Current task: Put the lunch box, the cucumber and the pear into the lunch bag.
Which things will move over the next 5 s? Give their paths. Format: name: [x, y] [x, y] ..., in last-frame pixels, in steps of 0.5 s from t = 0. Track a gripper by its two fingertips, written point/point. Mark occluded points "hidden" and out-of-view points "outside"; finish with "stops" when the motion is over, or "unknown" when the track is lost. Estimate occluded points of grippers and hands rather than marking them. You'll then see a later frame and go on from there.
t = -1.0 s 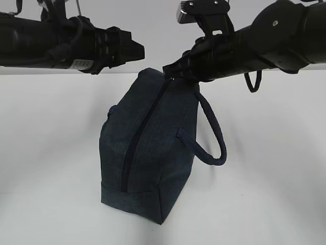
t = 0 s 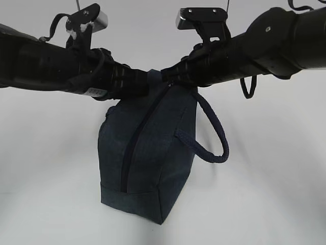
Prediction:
dark blue lunch bag: [151, 144] [151, 143] [147, 136] [142, 132] [133, 133] stops
robot's left gripper: [148, 90]/[150, 90] [151, 91]/[151, 91] [150, 79]/[150, 79] [145, 72]/[145, 72] [127, 83]/[145, 86] [51, 64]/[71, 71] outside/[6, 93] outside outside stops
robot's right gripper: [176, 79]/[176, 79] [175, 61]/[176, 61] [192, 74]/[193, 74] [191, 82]/[192, 82] [169, 54]/[190, 54] [188, 44]/[210, 43] [279, 99]/[305, 92] outside outside stops

